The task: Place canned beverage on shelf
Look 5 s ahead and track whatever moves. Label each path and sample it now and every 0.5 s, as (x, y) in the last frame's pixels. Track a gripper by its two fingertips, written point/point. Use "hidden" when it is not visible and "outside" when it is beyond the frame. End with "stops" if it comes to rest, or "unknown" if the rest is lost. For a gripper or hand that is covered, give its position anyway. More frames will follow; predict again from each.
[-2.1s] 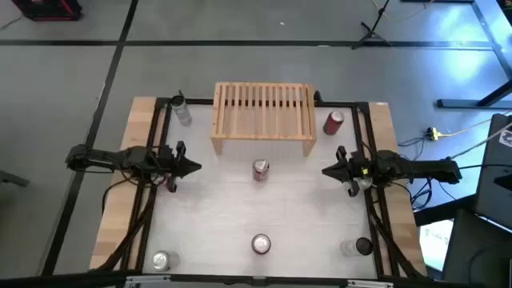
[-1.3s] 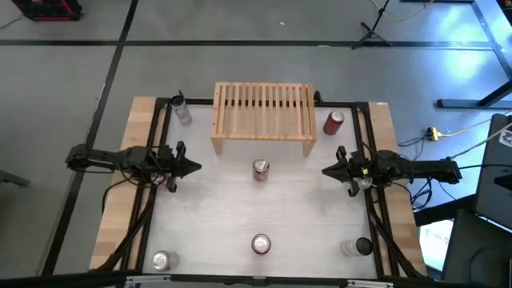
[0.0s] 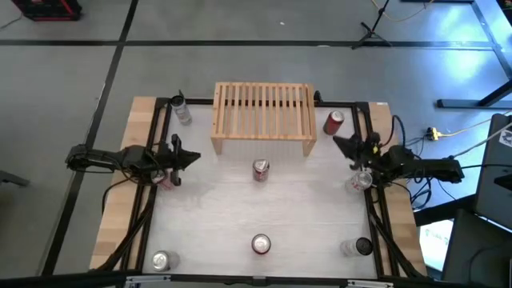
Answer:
red soda can: (334, 122) (334, 122) (334, 122) (334, 122) (334, 122) (334, 122) (336, 120) (338, 118) (334, 93) (297, 94) (296, 96)
robot's left gripper: (201, 155)/(201, 155) (172, 119)/(172, 119) (168, 114)/(168, 114) (168, 114)/(168, 114) (168, 114)/(168, 114) (169, 114)/(169, 114) (168, 114)/(168, 114) (169, 114)/(169, 114) (171, 116)/(171, 116) (173, 118)/(173, 118) (177, 121)/(177, 121)
robot's right gripper: (333, 137)/(333, 137) (346, 109)/(346, 109) (340, 97)/(341, 97) (338, 100)/(347, 99) (333, 104)/(351, 100) (328, 116)/(347, 112) (328, 122)/(344, 118) (335, 116)/(347, 112) (333, 91)/(347, 88) (298, 92)/(311, 88) (297, 94)/(310, 91)

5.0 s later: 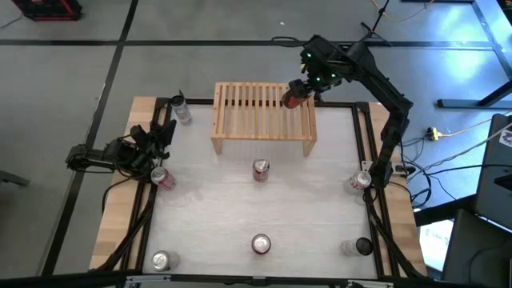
red soda can: (296, 96) (311, 100) (310, 105) (310, 104) stops
robot's left gripper: (177, 121)/(177, 121) (177, 121)/(177, 121) (177, 121)/(177, 121) (177, 121)/(177, 121) (177, 121)/(177, 121) (178, 121)/(178, 121) (179, 121)/(179, 121) (188, 129)/(190, 134) (223, 170)/(221, 178) (231, 209)/(229, 217) (237, 223)/(235, 230)
robot's right gripper: (297, 94)/(310, 91) (313, 100)/(326, 96) (311, 104)/(325, 100) (307, 103)/(324, 98) (305, 101)/(319, 97) (302, 101)/(317, 97) (306, 98)/(323, 93) (306, 119)/(320, 106) (293, 184)/(297, 162) (293, 237)/(293, 215) (288, 258)/(288, 239)

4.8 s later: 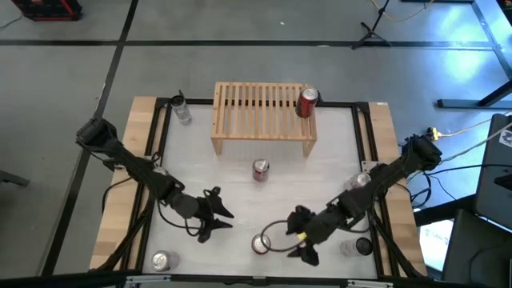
red soda can: (261, 244) (258, 242) (255, 241) (253, 239) (252, 238) (252, 238) (266, 210) (284, 176) (302, 141) (306, 129) (307, 122)
pink beverage can: (163, 178) (167, 177) (172, 176) stops
robot's left gripper: (234, 219)/(233, 226) (241, 228)/(240, 235) (247, 224)/(245, 231) (245, 228)/(243, 236) (244, 231)/(242, 238) (245, 231)/(243, 238) (248, 231)/(245, 238) (230, 188)/(229, 197) (210, 161)/(210, 169) (211, 157)/(211, 166) (211, 156)/(211, 165)
robot's right gripper: (288, 256)/(287, 236) (279, 259)/(281, 241) (266, 247)/(269, 228) (267, 244)/(269, 226) (260, 254)/(262, 234) (247, 249)/(250, 229) (250, 242)/(253, 226) (267, 200)/(274, 185) (297, 140)/(309, 130) (302, 125)/(314, 116) (301, 121)/(313, 113)

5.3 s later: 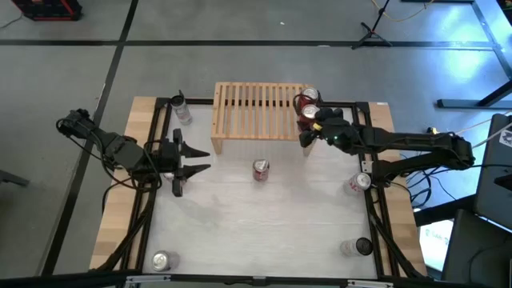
robot's left gripper: (211, 156)/(211, 164) (211, 155)/(211, 164) (211, 155)/(211, 164) (211, 155)/(211, 163) (207, 143)/(209, 154) (198, 140)/(200, 153) (214, 162)/(214, 175) (182, 162)/(185, 173) (166, 163)/(173, 176) (166, 164)/(173, 176) (170, 169)/(176, 181)
robot's right gripper: (299, 121)/(311, 113) (296, 122)/(312, 112) (297, 120)/(311, 112) (296, 114)/(311, 105) (307, 106)/(323, 95) (300, 128)/(308, 112) (281, 174)/(285, 155) (271, 187)/(276, 168) stops

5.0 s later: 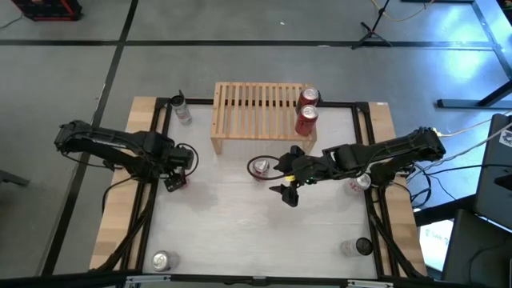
pink beverage can: (177, 177) (178, 177) (187, 178) (206, 188) (230, 205) (235, 209) (236, 209) stops
robot's left gripper: (170, 169)/(176, 181) (171, 169)/(176, 180) (177, 169)/(183, 178) (198, 176)/(203, 186) (223, 192)/(227, 203) (228, 195)/(232, 206) (230, 194)/(235, 205) (220, 190)/(223, 208) (210, 186)/(210, 202) (228, 193)/(227, 209) (232, 209)/(227, 225)
robot's right gripper: (270, 187)/(274, 169) (270, 187)/(275, 169) (271, 191)/(275, 172) (273, 199)/(276, 180) (277, 210)/(281, 191) (278, 210)/(281, 190) (278, 209)/(281, 190) (273, 215)/(276, 196) (252, 227)/(258, 211) (243, 225)/(251, 211) (246, 216)/(255, 203)

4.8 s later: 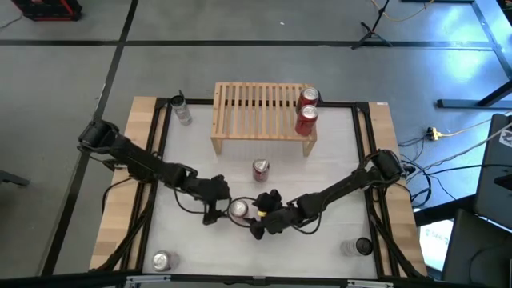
pink beverage can: (239, 210) (239, 211) (238, 213) (237, 213) (237, 213) (240, 213) (241, 211) (243, 205) (256, 189) (261, 173) (263, 165)
robot's left gripper: (232, 201)/(229, 217) (228, 219)/(221, 234) (229, 207)/(224, 223) (226, 217)/(219, 233) (227, 209)/(222, 225) (234, 211)/(227, 227) (230, 211)/(224, 228) (222, 204)/(214, 222) (244, 165)/(241, 184) (268, 159)/(268, 177) (269, 152)/(268, 167)
robot's right gripper: (243, 217)/(252, 204) (249, 216)/(258, 202) (245, 218)/(253, 204) (250, 219)/(259, 204) (240, 228)/(248, 213) (237, 220)/(246, 205) (237, 216)/(244, 204) (237, 214)/(244, 200) (253, 198)/(259, 184) (259, 180)/(262, 165) (261, 174)/(265, 158)

